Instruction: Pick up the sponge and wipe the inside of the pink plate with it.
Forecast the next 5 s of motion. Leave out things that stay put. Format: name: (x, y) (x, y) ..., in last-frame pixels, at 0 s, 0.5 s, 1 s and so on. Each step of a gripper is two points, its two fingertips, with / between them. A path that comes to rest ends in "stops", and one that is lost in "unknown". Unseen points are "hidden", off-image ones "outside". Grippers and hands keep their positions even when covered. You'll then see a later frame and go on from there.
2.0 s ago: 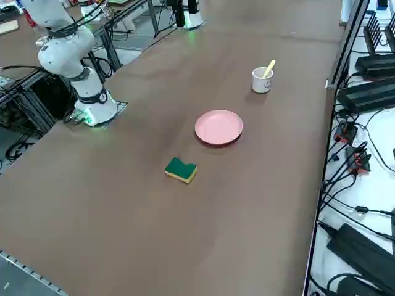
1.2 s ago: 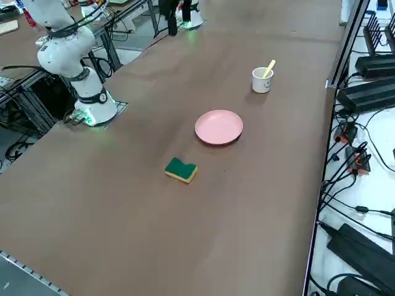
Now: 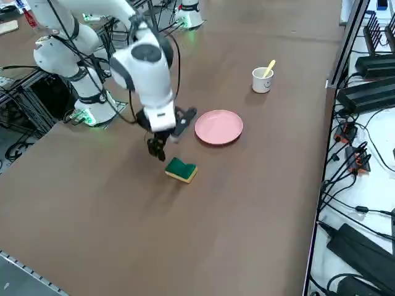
green and yellow sponge: (181, 170) (181, 170) (181, 170) (181, 170) (181, 170) (182, 170) (183, 170) (187, 158) (198, 139) (216, 118) (218, 122)
gripper: (162, 160)/(175, 142) (163, 176)/(177, 159) (170, 176)/(184, 159) (172, 179)/(186, 162) (177, 178)/(189, 162) (179, 177)/(190, 162) (181, 176)/(188, 166) (188, 170)/(190, 167) (200, 140)/(202, 138) (222, 116)/(224, 115) (222, 122)/(224, 120)

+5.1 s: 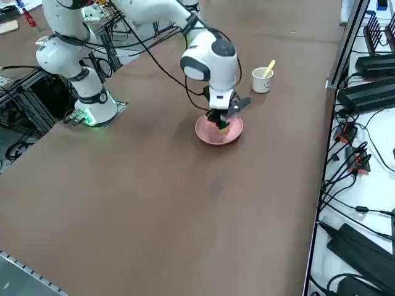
green and yellow sponge: (218, 123) (216, 128) (214, 132) (214, 134) (222, 130) (227, 125) (226, 121) (216, 122) (209, 128) (206, 133) (214, 133)
gripper: (220, 125)/(222, 124) (214, 131)/(215, 130) (210, 136)/(212, 135) (216, 140)/(218, 139) (225, 137)/(227, 136) (230, 127)/(232, 126) (229, 123)/(231, 123) (218, 124)/(219, 123) (206, 131)/(208, 130) (204, 137)/(206, 137) (212, 140)/(214, 140)

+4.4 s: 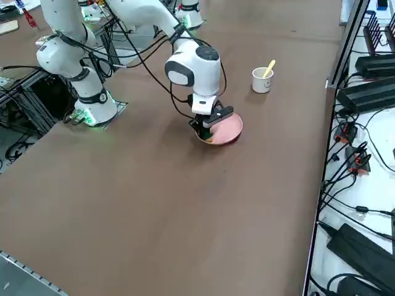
green and yellow sponge: (204, 133) (212, 133) (220, 133) (223, 128) (223, 123) (216, 125) (210, 127) (206, 129) (200, 135) (191, 143) (185, 152)
gripper: (203, 137)/(205, 136) (210, 140)/(212, 139) (220, 139)/(222, 138) (228, 130)/(230, 129) (222, 124)/(224, 123) (214, 124)/(216, 123) (207, 128)/(209, 128) (203, 133)/(205, 133) (209, 133)/(211, 133) (199, 139)/(201, 138) (182, 160)/(184, 159)

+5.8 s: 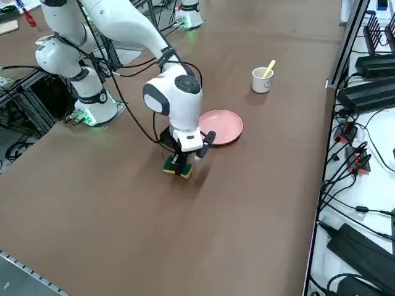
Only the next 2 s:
gripper: (178, 173)/(182, 167) (177, 175)/(187, 161) (187, 155)/(199, 138) (200, 104)/(212, 85) (202, 62)/(214, 45)

